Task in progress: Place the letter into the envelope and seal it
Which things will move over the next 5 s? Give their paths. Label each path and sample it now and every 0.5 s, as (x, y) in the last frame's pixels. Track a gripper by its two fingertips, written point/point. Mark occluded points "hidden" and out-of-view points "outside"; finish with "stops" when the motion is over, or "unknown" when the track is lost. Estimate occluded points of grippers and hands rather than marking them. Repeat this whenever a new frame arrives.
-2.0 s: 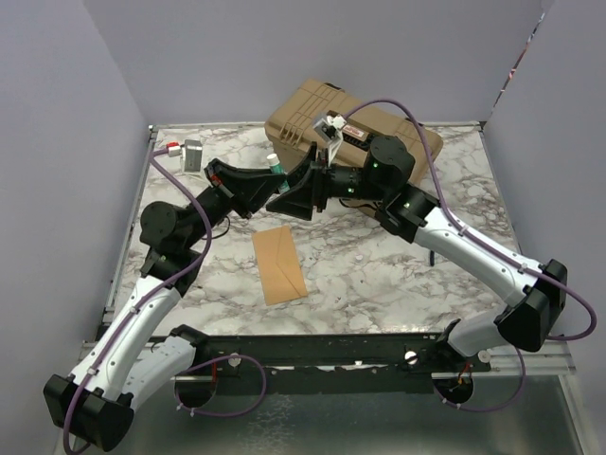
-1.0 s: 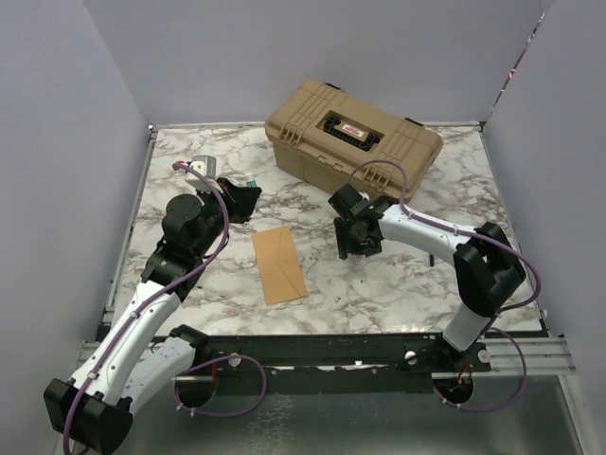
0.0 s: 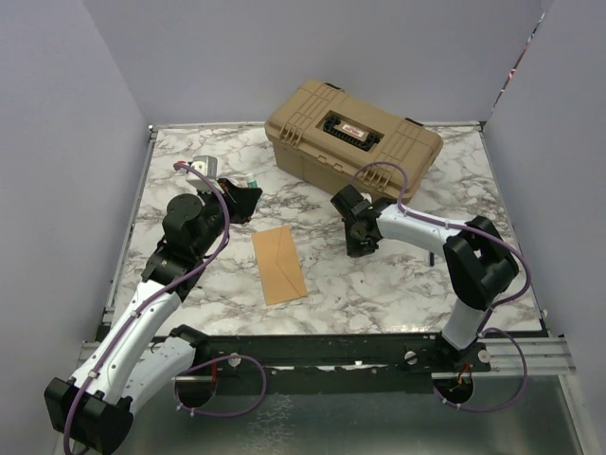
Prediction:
green and white glue stick: (253, 187) (254, 187) (274, 191) (283, 189) (286, 189) (288, 191) (288, 192) (290, 192) stops
robot's left gripper: (257, 189)/(260, 189) (258, 189)/(261, 189) (277, 193)/(279, 194) (286, 191)/(288, 192) (291, 193)/(293, 195) (294, 194)/(296, 197) (293, 193)/(295, 196) (294, 195)/(296, 197) stops
robot's right gripper: (354, 254)/(361, 253) (355, 254)/(356, 254) (328, 204)/(329, 204) (306, 183)/(307, 183) (298, 185)/(299, 184) (297, 184)/(298, 184) (302, 180)/(303, 179) (302, 179)/(303, 179) (303, 186)/(304, 185) stops

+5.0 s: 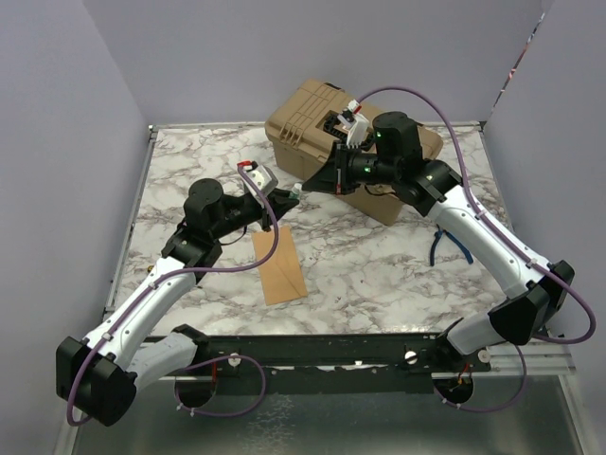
green and white glue stick: (293, 195) (293, 197) (291, 197) hidden hidden hidden hidden hidden hidden (303, 221) (308, 225)
small white glue cap: (300, 187) (298, 189) (300, 188) (305, 183) (305, 183) hidden hidden hidden hidden (311, 214) (312, 219)
robot's left gripper: (297, 197)/(299, 199) (298, 198)/(299, 200) (299, 193)/(300, 196) (302, 188)/(303, 191) (301, 187)/(302, 190) (304, 190)/(305, 193) (310, 198)/(311, 201) (311, 214)/(311, 217) (309, 219)/(310, 222) (310, 219)/(312, 222) (314, 225)/(316, 228)
robot's right gripper: (306, 187)/(307, 186) (304, 186)/(305, 186) (306, 185)/(307, 185) (310, 183)/(311, 182) (309, 183)/(310, 183) (310, 188)/(311, 188) (315, 198)/(316, 198) (313, 213)/(314, 213) (312, 217)/(313, 217) (306, 192)/(328, 193) (307, 199)/(327, 193)

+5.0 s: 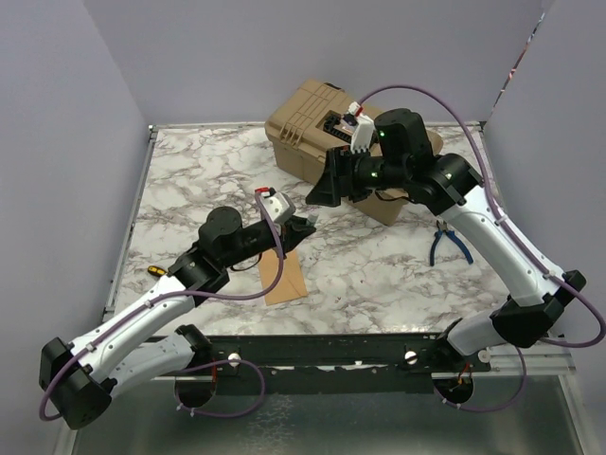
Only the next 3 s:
small white glue cap: (312, 219) (313, 210) hidden hidden hidden (299, 224) (301, 223)
robot's left gripper: (314, 225)/(316, 227) (316, 225)/(318, 225) (301, 223)/(304, 222) (298, 233)/(300, 231) (288, 238)/(305, 230) (250, 208)/(283, 195) (166, 204)/(205, 193)
robot's right gripper: (307, 199)/(327, 193) (329, 188)/(352, 188) (346, 191)/(369, 195) (350, 197)/(373, 201) (348, 197)/(372, 203) (364, 202)/(396, 207) (393, 196)/(431, 200)

